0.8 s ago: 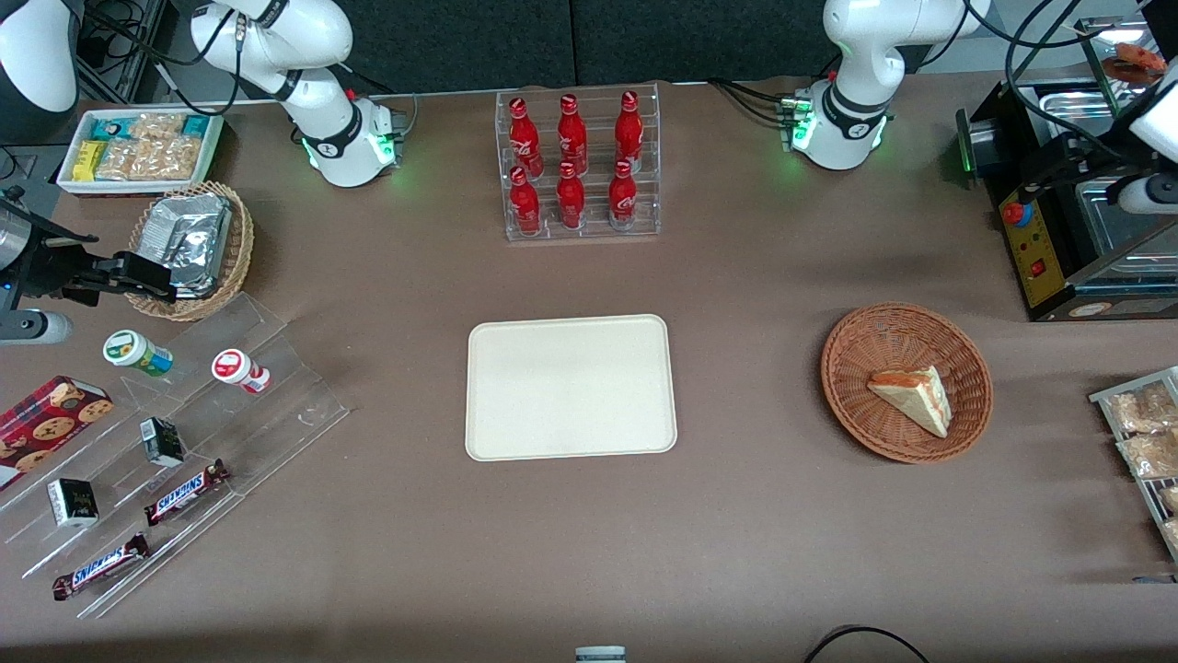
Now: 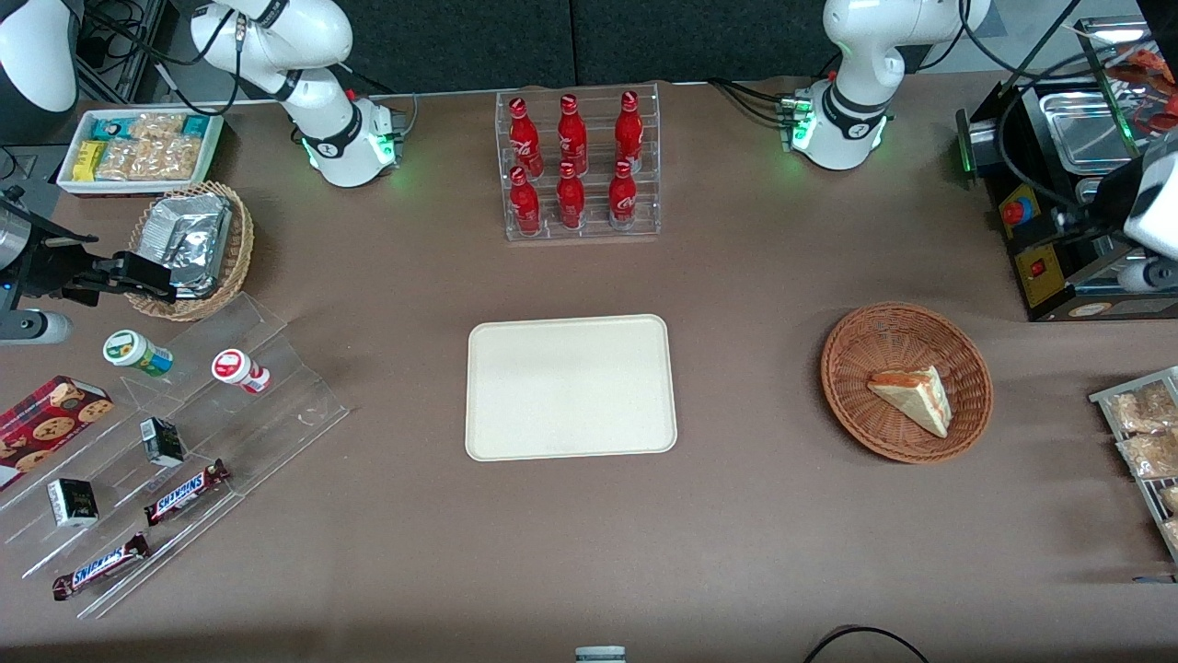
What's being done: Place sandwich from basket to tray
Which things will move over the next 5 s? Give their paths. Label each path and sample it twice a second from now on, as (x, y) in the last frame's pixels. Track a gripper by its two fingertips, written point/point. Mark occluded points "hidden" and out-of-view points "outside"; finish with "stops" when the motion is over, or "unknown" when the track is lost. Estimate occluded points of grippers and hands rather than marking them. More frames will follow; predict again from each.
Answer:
triangular sandwich: (915, 398) (915, 398) (915, 398) (915, 398) (915, 397) (917, 390) (919, 382) (907, 370) (844, 364) (752, 380) (682, 401)
gripper: (1014, 248)/(1084, 232) (991, 327)/(1035, 287) (954, 387)/(978, 343) (932, 415)/(952, 373) (916, 413)/(936, 373) (913, 407)/(924, 381) (918, 395)/(924, 382) (918, 358)/(923, 351) (852, 344)/(861, 339) (740, 351)/(749, 347) (673, 377)/(683, 375)

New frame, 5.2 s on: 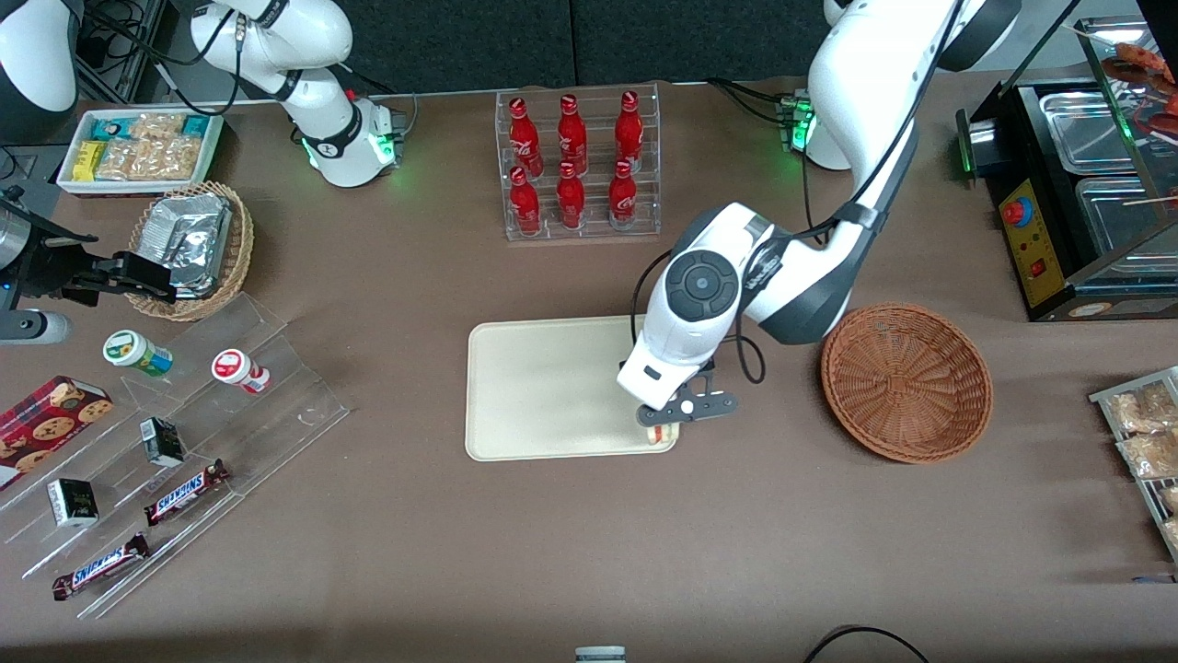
triangular sandwich: (659, 407) (614, 409) (617, 405) (612, 402) (609, 399) stops
gripper: (655, 384)/(664, 382) (609, 389)/(617, 388) (615, 388)/(623, 387) (612, 385)/(621, 384) (600, 376)/(608, 375) (603, 380)/(611, 379) (589, 383)/(626, 379) (587, 367)/(642, 360) (642, 331)/(704, 317) (764, 308)/(834, 291) (920, 250)/(998, 240)

